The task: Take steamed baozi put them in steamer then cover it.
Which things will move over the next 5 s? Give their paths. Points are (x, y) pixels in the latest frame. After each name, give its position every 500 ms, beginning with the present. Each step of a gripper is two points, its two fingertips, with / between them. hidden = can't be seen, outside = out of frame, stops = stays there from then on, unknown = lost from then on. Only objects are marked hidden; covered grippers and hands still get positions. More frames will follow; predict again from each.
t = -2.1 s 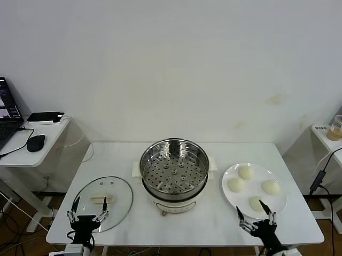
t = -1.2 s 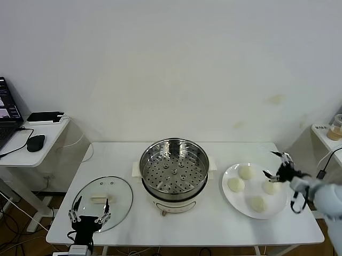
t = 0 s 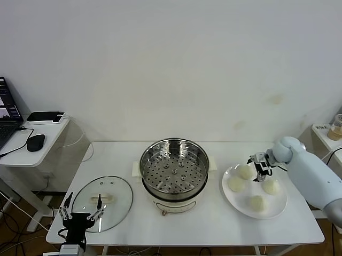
white baozi: (246, 172) (246, 172) (246, 169) (238, 154) (220, 137) (193, 145) (171, 152) stops
robot's left gripper: (72, 193)/(99, 195) (72, 192)/(99, 194) (71, 192)/(98, 194) (74, 191)/(100, 193) (73, 193)/(99, 195) (71, 195)/(97, 197) (68, 195)/(94, 196) (65, 195)/(92, 195) (63, 191)/(90, 192) (66, 184)/(93, 187) (65, 183)/(91, 186)
robot's right gripper: (249, 164)/(253, 181) (247, 166)/(251, 180) (248, 165)/(251, 176) (246, 146)/(250, 159) (208, 122)/(214, 134) (173, 139)/(183, 149) (167, 149)/(179, 155) (166, 148)/(184, 154) (180, 127)/(195, 142) (230, 143)/(239, 162) (247, 168)/(253, 187)

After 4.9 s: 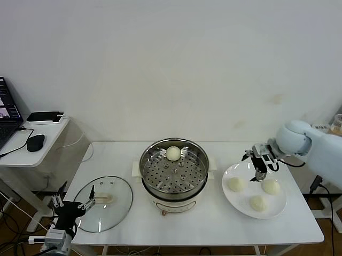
white baozi: (236, 185) (236, 185) (236, 185) (236, 184) (236, 184) (236, 184) (236, 185) (236, 184) (236, 184) (236, 184) (238, 177)
robot's left gripper: (66, 183)/(92, 186) (60, 185)/(87, 187) (57, 187)/(84, 189) (56, 187)/(84, 189) (57, 185)/(84, 188) (60, 183)/(87, 185) (61, 183)/(88, 186) (57, 185)/(85, 187) stops
robot's right gripper: (246, 164)/(252, 184) (242, 172)/(247, 190) (235, 173)/(239, 190) (235, 177)/(238, 191) (239, 172)/(243, 185) (247, 155)/(252, 172) (247, 168)/(253, 186) (236, 177)/(242, 194) (235, 175)/(240, 192) (237, 179)/(240, 191) (241, 169)/(244, 181)

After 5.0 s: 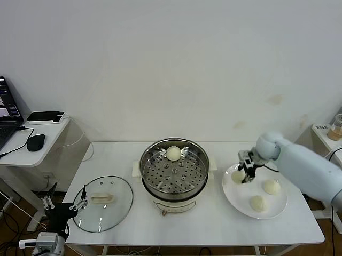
white baozi: (238, 177) (221, 150) (199, 146) (175, 158) (155, 168) stops
robot's right gripper: (241, 169)/(244, 181) (226, 138)/(229, 150) (181, 136)/(182, 149) (161, 154)/(161, 167) (158, 159)/(159, 175) (174, 144)/(178, 162) (227, 151)/(234, 170) (256, 177)/(263, 197) (262, 190)/(269, 210) (260, 193)/(266, 212) (259, 197)/(263, 212)

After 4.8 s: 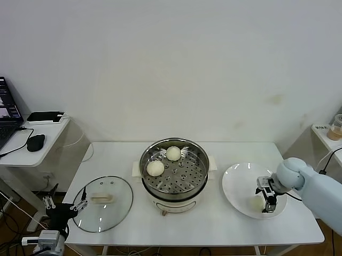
white baozi: (258, 203) (260, 203) (260, 183) (222, 166) (190, 154) (183, 165) (175, 176) (169, 186) stops
robot's left gripper: (57, 185)/(84, 187) (57, 185)/(83, 187) (56, 183)/(83, 185) (56, 181)/(83, 184) (47, 182)/(76, 184) (41, 184)/(71, 185) (41, 183)/(70, 184) (41, 181)/(70, 183) (44, 179)/(73, 181) (51, 177)/(78, 180) (51, 179)/(79, 182)
robot's right gripper: (258, 195)/(263, 213) (261, 198)/(265, 211) (259, 176)/(262, 189) (224, 142)/(229, 155) (181, 151)/(188, 163) (165, 171)/(176, 181) (164, 181)/(177, 191) (170, 167)/(187, 180) (214, 143)/(225, 161) (258, 158)/(265, 177) (276, 173)/(281, 192)

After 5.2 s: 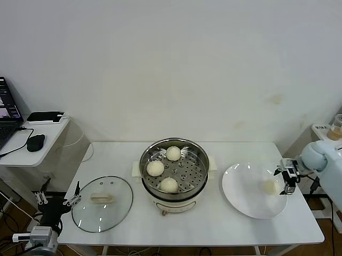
white baozi: (271, 187) (271, 187) (270, 186) (262, 170) (254, 155) (216, 145) (191, 154) (188, 164) (189, 167) stops
robot's right gripper: (276, 176)/(280, 195) (272, 178)/(275, 196) (271, 181)/(273, 194) (273, 177)/(275, 190) (259, 151)/(261, 164) (214, 135)/(216, 150) (189, 148)/(190, 161) (189, 158)/(189, 171) (190, 160)/(190, 175) (190, 152)/(189, 171) (189, 139)/(183, 159)

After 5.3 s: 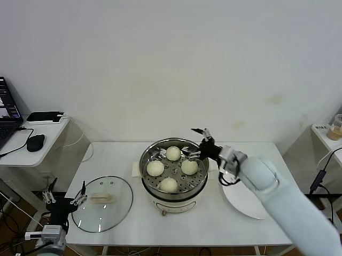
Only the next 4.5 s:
glass lid with cream handle: (102, 204) (102, 204) (102, 204) (102, 204) (102, 204) (102, 203) (101, 202) (94, 197) (79, 181) (94, 168)
robot's left gripper: (55, 179)/(82, 181) (59, 180)/(82, 188) (84, 185)/(90, 199) (95, 187)/(95, 200) (100, 182)/(99, 195) (100, 180)/(101, 190) (101, 185)/(101, 187) (95, 182)/(96, 184) (71, 165)/(72, 166) (84, 148)/(85, 149)
robot's right gripper: (194, 129)/(181, 147) (267, 142)/(244, 149) (311, 177)/(285, 176) (319, 192)/(292, 189) (321, 198)/(293, 195) (316, 201)/(289, 198) (313, 200)/(286, 198) (309, 199)/(282, 197) (306, 197)/(279, 197) (296, 198)/(270, 198)

